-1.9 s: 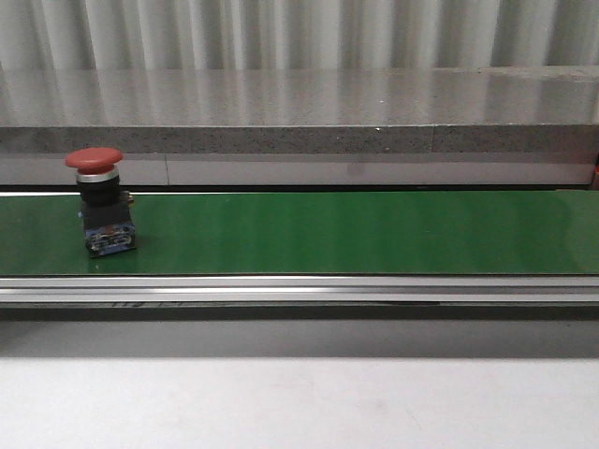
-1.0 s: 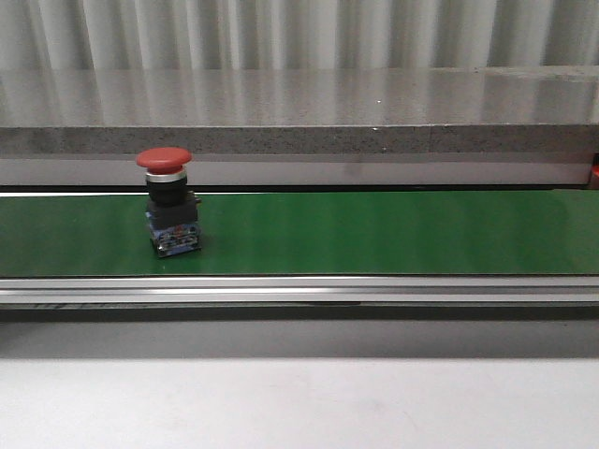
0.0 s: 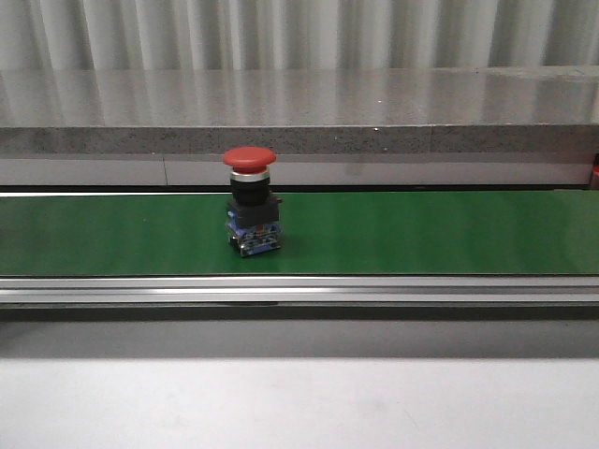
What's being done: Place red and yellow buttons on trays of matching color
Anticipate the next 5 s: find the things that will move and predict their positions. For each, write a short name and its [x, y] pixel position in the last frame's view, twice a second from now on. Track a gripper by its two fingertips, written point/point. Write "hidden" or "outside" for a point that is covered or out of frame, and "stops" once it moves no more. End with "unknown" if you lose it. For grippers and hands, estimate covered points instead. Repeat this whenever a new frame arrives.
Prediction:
red mushroom push button: [252, 201] [292, 201] [329, 201] [368, 200] [409, 200] [449, 200] [466, 140] hidden hidden hidden hidden
yellow mushroom push button: hidden [7, 198] [24, 197] [57, 196] [94, 196] [132, 196] [170, 195] [209, 195] [249, 195] [289, 194] [327, 194]
robot's right gripper: outside outside outside [527, 36]/outside [435, 132]/[505, 137] [415, 179]/[464, 179] [442, 122]/[477, 123] outside outside outside outside

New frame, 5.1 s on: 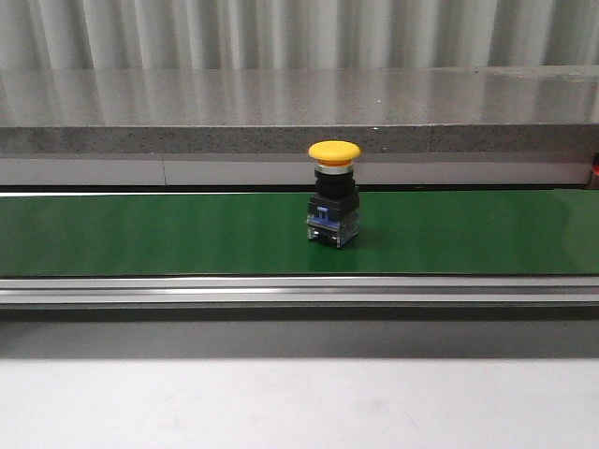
yellow mushroom push button: [334, 194] [371, 194] [409, 193] [450, 193] [493, 192] [535, 192] [557, 187] [560, 166] [593, 129] hidden hidden
robot's right gripper: outside outside outside outside [589, 62]/outside [540, 146]/outside [532, 175]/[569, 180] [536, 155]/[572, 160] outside outside outside

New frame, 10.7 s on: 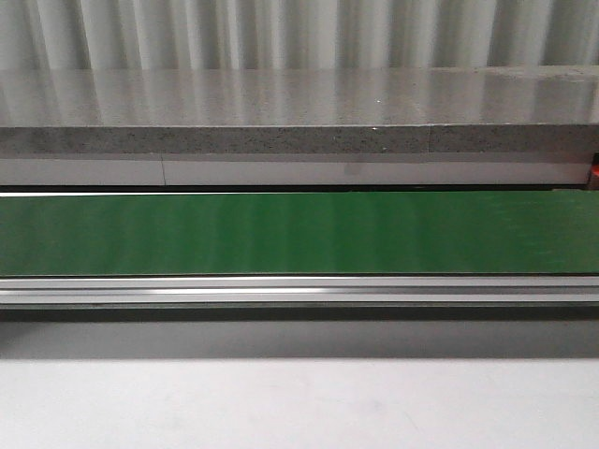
red push button with yellow tab: hidden hidden hidden hidden hidden hidden hidden hidden [3, 198] [26, 196] [56, 193]

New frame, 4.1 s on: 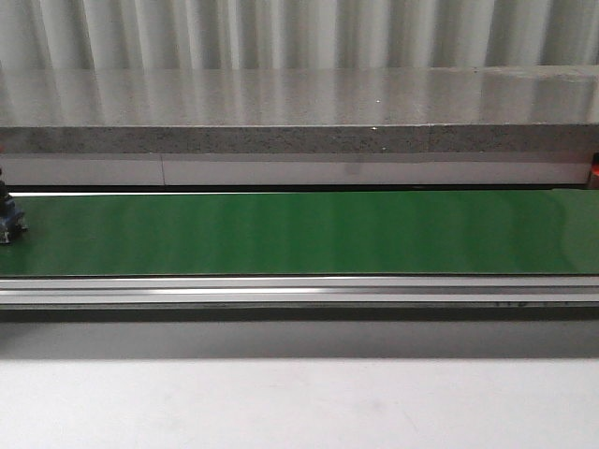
red push button with yellow tab: [3, 198] [31, 195] [64, 192] [104, 192] [146, 191] [178, 191] [215, 191] [253, 191] [290, 191] [328, 191] [367, 190]
yellow push button with yellow tab: hidden hidden hidden hidden hidden hidden hidden [1, 202] [9, 197] [28, 191] [64, 190]

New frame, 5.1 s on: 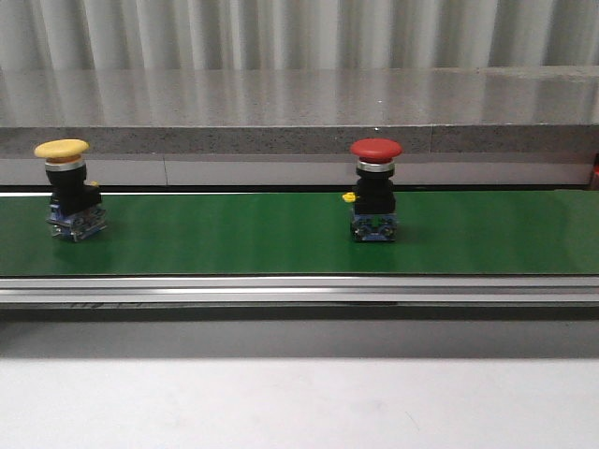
red push button with yellow tab: [374, 190] [413, 190] [448, 188] [483, 187] hidden hidden hidden hidden hidden hidden hidden
yellow push button with yellow tab: [71, 190] [106, 190] [143, 189] [180, 189] [218, 189] [255, 189] [292, 188] [329, 188] [367, 187] [403, 187] [443, 187]
robot's right gripper: outside [552, 4]/outside [473, 104]/[533, 115] [462, 170]/[500, 174] [532, 89]/[566, 95] outside outside outside outside outside outside

